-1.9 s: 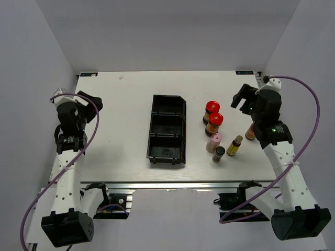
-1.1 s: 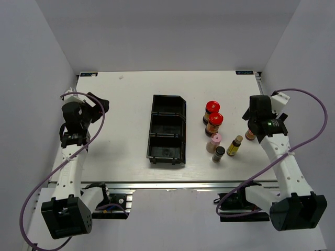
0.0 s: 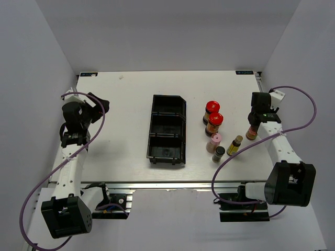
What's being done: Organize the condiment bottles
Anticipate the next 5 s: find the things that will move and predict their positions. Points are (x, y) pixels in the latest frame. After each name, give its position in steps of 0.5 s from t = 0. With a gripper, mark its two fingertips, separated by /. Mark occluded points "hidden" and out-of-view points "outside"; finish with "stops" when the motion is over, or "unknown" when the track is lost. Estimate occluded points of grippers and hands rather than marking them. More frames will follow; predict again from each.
red sauce bottle with yellow cap: (254, 129) (251, 113) (203, 82) (171, 92) (160, 96) (159, 100) stops
robot's left gripper: (95, 110)/(108, 101) (96, 110)/(108, 101) (96, 111)/(108, 101) (101, 113)/(112, 103) (101, 114)/(112, 104) (101, 114)/(112, 104) (105, 115)/(116, 106) (111, 116)/(123, 108) (122, 110)/(136, 107) stops
robot's right gripper: (259, 118)/(266, 121) (255, 102)/(263, 105) (208, 65)/(216, 63) (164, 84)/(170, 80) (156, 87)/(162, 83) (155, 96)/(161, 93) (152, 98)/(163, 91) (171, 83)/(189, 79) (222, 120)/(241, 125) (237, 137)/(254, 145) (232, 134)/(248, 140)

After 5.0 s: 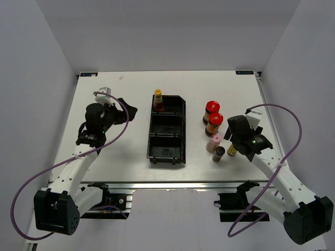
small yellow-label bottle: (234, 146) (235, 145) (237, 123) (207, 96) (182, 97) (174, 102) (174, 104) stops
robot's left gripper: (123, 111)/(136, 109) (121, 111)/(135, 108) (120, 112)/(134, 109) (116, 113)/(131, 109) (116, 114)/(130, 110) (116, 114)/(130, 110) (115, 114)/(130, 109) (117, 114)/(131, 109) (118, 113)/(131, 109) (118, 113)/(132, 109) (120, 117)/(134, 111)
robot's right gripper: (232, 134)/(248, 140) (238, 136)/(244, 138) (241, 115)/(247, 117) (209, 79)/(215, 79) (176, 88)/(182, 87) (169, 96)/(174, 94) (170, 98)/(175, 96) (169, 99)/(178, 97) (167, 96)/(182, 92) (193, 94)/(210, 94) (208, 113)/(225, 114)

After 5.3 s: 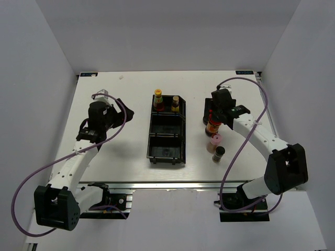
red-lidded jar: (214, 124) (214, 124) (212, 125) (192, 120) (167, 117) (162, 119) (161, 121) stops
robot's left gripper: (119, 118)/(133, 112) (119, 117)/(133, 112) (118, 117)/(132, 111) (117, 117)/(130, 111) (112, 118)/(125, 110) (112, 118)/(125, 110) (112, 119)/(126, 111) (112, 119)/(126, 111) (113, 117)/(127, 110) (122, 117)/(136, 111) (122, 116)/(136, 110)
robot's right gripper: (208, 116)/(225, 117) (208, 118)/(222, 118) (206, 119)/(219, 119) (186, 114)/(199, 109) (160, 116)/(172, 109) (156, 120)/(167, 112) (154, 122)/(164, 115) (150, 120)/(163, 112) (181, 96)/(197, 93) (204, 103)/(220, 103) (205, 106)/(217, 106)

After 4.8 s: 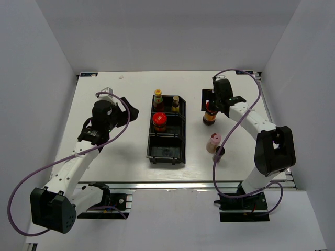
red-lidded jar: (211, 113) (208, 113) (193, 118) (178, 121) (174, 120) stops
robot's left gripper: (123, 116)/(137, 110) (122, 116)/(136, 110) (121, 115)/(135, 109) (121, 115)/(135, 109) (120, 116)/(135, 110) (120, 116)/(135, 110) (121, 117)/(135, 112) (153, 119)/(169, 120) (201, 130)/(216, 139) (208, 132)/(222, 140) (208, 134)/(222, 142)
robot's right gripper: (203, 107)/(218, 107) (206, 108)/(218, 108) (185, 113)/(197, 110) (172, 118)/(184, 113) (167, 118)/(178, 113) (168, 121)/(179, 116) (166, 116)/(180, 109) (214, 106)/(230, 110) (253, 113)/(268, 124) (248, 116)/(263, 127) (248, 116)/(263, 127)

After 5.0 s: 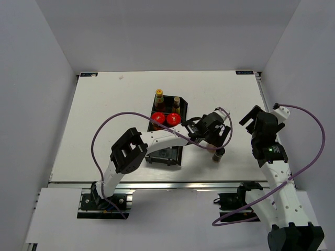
pink-capped spice shaker: (214, 143) (213, 142) (211, 140) hidden (150, 134) (153, 140) (154, 145) stops
robot's left gripper: (208, 134)/(222, 142) (211, 135)/(220, 141) (208, 132)/(217, 137) (172, 121)/(183, 124) (144, 127)/(154, 127) (147, 132)/(158, 133) (148, 135)/(158, 136) (146, 135)/(160, 136) (144, 132)/(161, 133) (124, 122)/(140, 117) (120, 128)/(136, 121)
robot's right gripper: (247, 116)/(263, 127) (247, 116)/(262, 126) (244, 117)/(260, 126) (241, 117)/(256, 126) (239, 119)/(254, 128) (239, 119)/(255, 128) (240, 122)/(255, 130) (237, 124)/(252, 132) (222, 129)/(239, 133) (209, 148)/(225, 149) (213, 151)/(226, 152)

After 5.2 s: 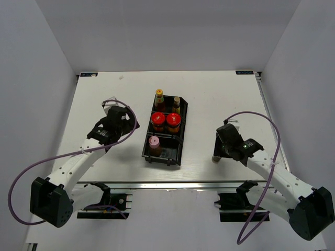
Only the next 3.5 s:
black-capped spice shaker: (218, 154) (199, 142) (173, 143) (171, 149) stops
robot's right gripper: (215, 151)/(224, 152) (196, 140)/(204, 139) (169, 142)/(176, 138) (166, 147)/(173, 142) (166, 147)/(175, 142) (162, 146)/(177, 138) (202, 126)/(219, 127) (212, 132)/(230, 135)

